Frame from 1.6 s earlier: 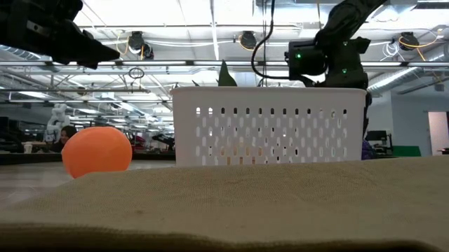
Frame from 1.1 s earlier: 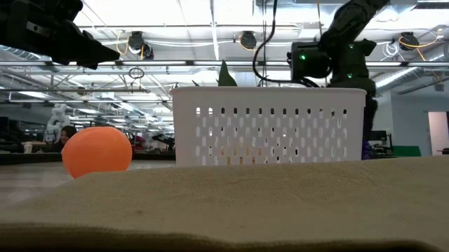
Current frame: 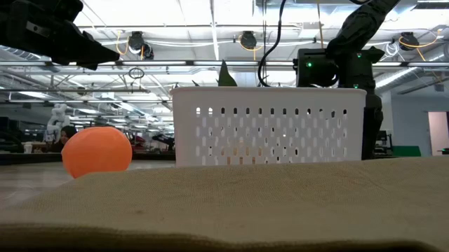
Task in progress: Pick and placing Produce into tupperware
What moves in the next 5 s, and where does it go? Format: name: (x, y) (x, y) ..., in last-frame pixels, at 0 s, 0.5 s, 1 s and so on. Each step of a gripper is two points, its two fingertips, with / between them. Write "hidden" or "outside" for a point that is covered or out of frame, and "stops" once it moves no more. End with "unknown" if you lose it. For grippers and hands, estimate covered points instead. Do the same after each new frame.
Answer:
purple grape bunch: hidden hidden hidden (319, 56) (318, 55) (309, 60) (287, 56) (273, 55) (275, 83) (277, 99) (278, 111)
robot's right gripper: (354, 164)/(355, 167) (342, 159)/(344, 161) (348, 132)/(349, 136) (328, 74)/(328, 84) (331, 60)/(330, 71) (320, 63)/(317, 74) (306, 65)/(298, 77) (286, 64)/(269, 73) (290, 102)/(268, 102) (287, 119)/(265, 118) (284, 118)/(265, 120)

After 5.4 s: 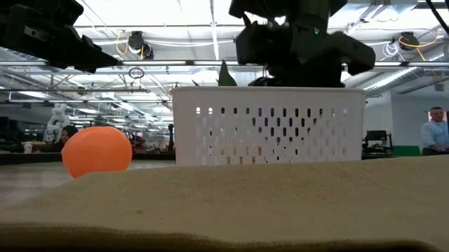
purple grape bunch: (279, 125) (279, 135) (279, 134) (279, 134) (279, 134) (276, 134) (273, 136) (275, 141) (279, 148) stops
robot's right gripper: (290, 135)/(272, 136) (292, 147)/(274, 146) (290, 144)/(272, 145) (297, 141)/(276, 145) (296, 143)/(278, 147) (287, 141)/(270, 145) (280, 142)/(267, 144) (286, 153)/(272, 154) (291, 151)/(276, 153) (275, 128)/(265, 131) (271, 108)/(267, 110)

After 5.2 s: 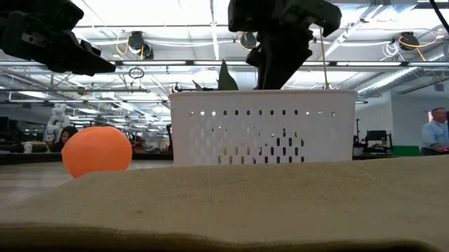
robot's right gripper: (265, 97)/(262, 99) (259, 100)/(259, 100) (225, 88)/(225, 88) (220, 106)/(220, 106) (219, 112)/(219, 112) (219, 120)/(219, 120) (220, 112)/(220, 112) (237, 48)/(237, 48) (275, 25)/(275, 25) (317, 45)/(317, 45) (329, 52)/(329, 52)

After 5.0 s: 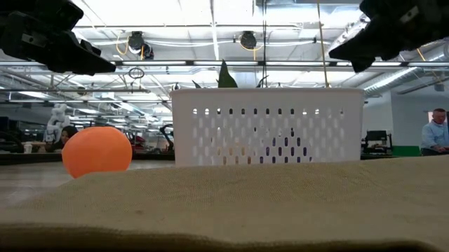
robot's left gripper: (115, 68)/(113, 67) (115, 68)/(113, 67) (115, 68)/(113, 67) (115, 68)/(113, 67) (115, 68)/(112, 68) (114, 71)/(112, 70) (113, 72)/(111, 72) (113, 71)/(111, 71) (116, 50)/(113, 48) (114, 63)/(111, 60) (118, 75)/(113, 73)
robot's right gripper: (329, 52)/(329, 52) (331, 64)/(331, 64) (343, 45)/(343, 45) (345, 44)/(345, 44) (345, 42)/(345, 42) (346, 40)/(346, 40) (346, 45)/(346, 45) (346, 46)/(346, 46) (345, 49)/(345, 49) (345, 52)/(345, 52) (345, 52)/(345, 52)

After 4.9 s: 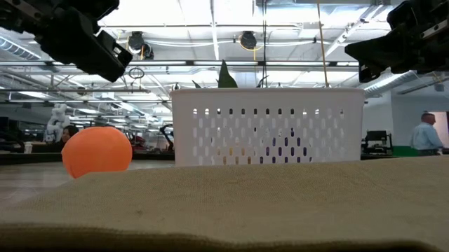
robot's left gripper: (122, 70)/(118, 68) (117, 44)/(113, 40) (89, 46)/(86, 40) (88, 9)/(85, 0) outside (137, 7)/(138, 1) (130, 52)/(137, 37) (98, 100)/(128, 69) (103, 102)/(140, 75) (85, 120)/(131, 105) (84, 139)/(130, 131)

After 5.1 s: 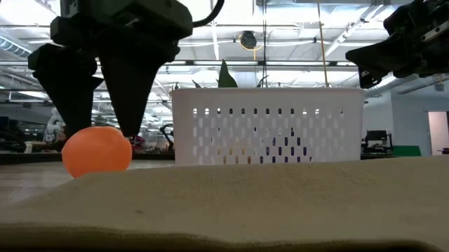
orange fruit: (97, 154) (97, 154) (97, 154) (97, 154) (97, 154) (97, 154) (97, 154) (101, 153) (96, 154) (79, 153) (86, 145)
robot's left gripper: (84, 141)/(130, 135) (89, 149)/(133, 146) (92, 148)/(136, 146) (94, 148)/(137, 146) (85, 149)/(132, 146) (79, 148)/(125, 147) (81, 148)/(125, 148) (93, 148)/(124, 147) (93, 176)/(123, 174) (84, 191)/(113, 191) (87, 191)/(103, 191)

